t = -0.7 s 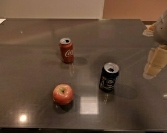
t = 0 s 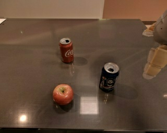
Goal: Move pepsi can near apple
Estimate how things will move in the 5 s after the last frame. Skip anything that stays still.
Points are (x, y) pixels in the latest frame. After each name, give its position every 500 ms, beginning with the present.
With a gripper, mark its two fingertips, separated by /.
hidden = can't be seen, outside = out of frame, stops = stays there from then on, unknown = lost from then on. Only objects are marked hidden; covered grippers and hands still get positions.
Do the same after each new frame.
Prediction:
blue pepsi can: (109, 77) (109, 77) (109, 77) (109, 77) (109, 77) (109, 78) (108, 79) (106, 80) (102, 81) (97, 85) (91, 91)
robot gripper: (143, 34)/(146, 77) (127, 42)/(131, 86) (111, 50)/(117, 95) (107, 53)/(112, 98) (108, 53)/(113, 97) (108, 55)/(112, 94) (106, 62)/(109, 88) (103, 67)/(105, 84) (98, 68)/(101, 86) (93, 71)/(96, 90) (86, 77)/(90, 98)

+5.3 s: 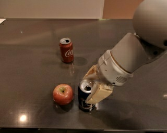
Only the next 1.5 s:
robot gripper: (82, 81)/(86, 102) (82, 75)/(89, 109) (82, 69)/(92, 115) (82, 65)/(94, 119)

